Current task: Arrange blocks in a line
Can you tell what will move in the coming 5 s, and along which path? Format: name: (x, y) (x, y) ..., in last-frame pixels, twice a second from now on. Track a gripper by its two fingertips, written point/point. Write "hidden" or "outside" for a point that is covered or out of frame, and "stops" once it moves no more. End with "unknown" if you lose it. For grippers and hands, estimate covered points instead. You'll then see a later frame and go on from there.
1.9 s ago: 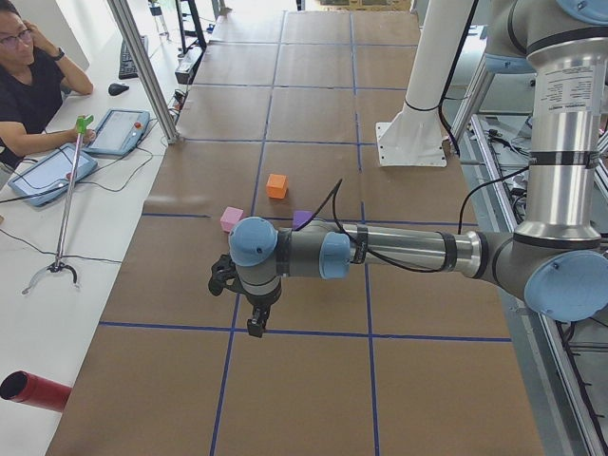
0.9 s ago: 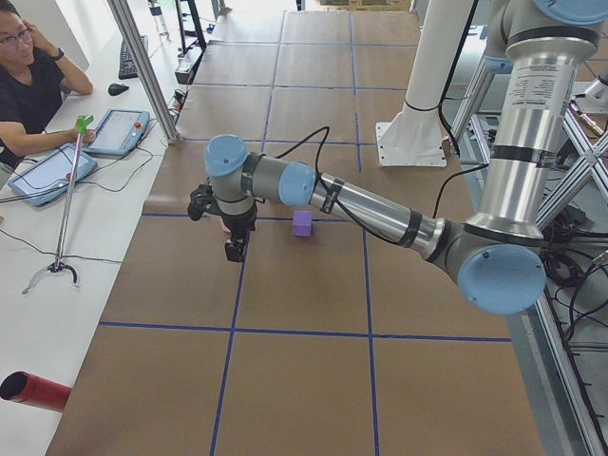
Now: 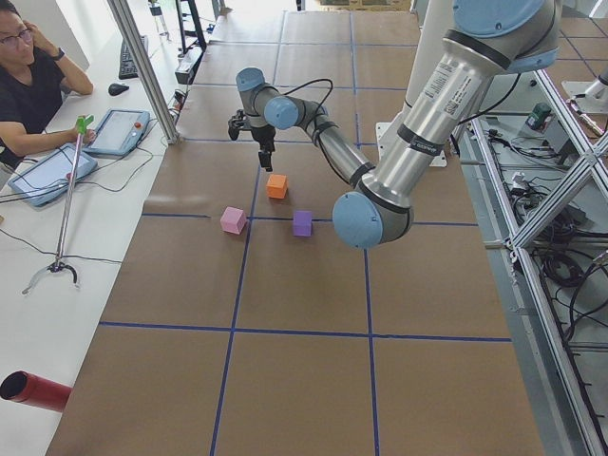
orange block: (276, 186) (276, 186) (276, 186) (276, 186) (276, 186) (276, 174) (273, 160) (265, 181) (258, 202) (256, 214) (259, 219)
robot's left gripper: (269, 172)/(272, 153) (276, 182)/(278, 165) (273, 190)/(274, 173) (274, 193)/(275, 176) (275, 194)/(276, 179) (274, 186)/(276, 175) (271, 166)/(273, 155) (256, 194)/(260, 183) (246, 216)/(249, 204) (258, 219)/(261, 207) (260, 228)/(262, 216)

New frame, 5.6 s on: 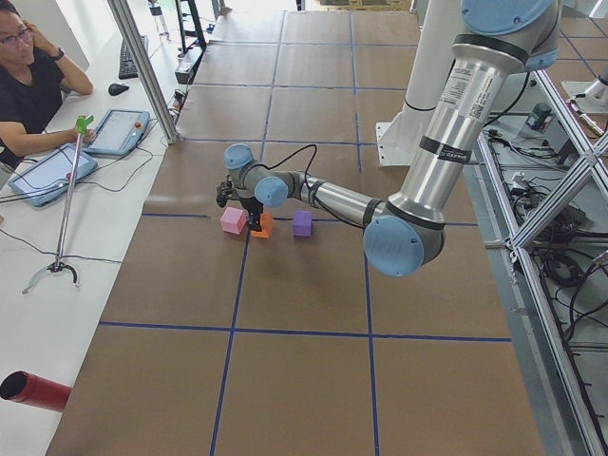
robot's left gripper: (259, 231)/(261, 219) (257, 232)/(261, 211) (256, 225)/(260, 204) (239, 221)/(246, 198) (231, 291)/(243, 262) (269, 360)/(279, 324) (270, 352)/(278, 317) (269, 347)/(276, 311) (269, 348)/(276, 312) (274, 349)/(280, 313) (276, 351)/(281, 315)

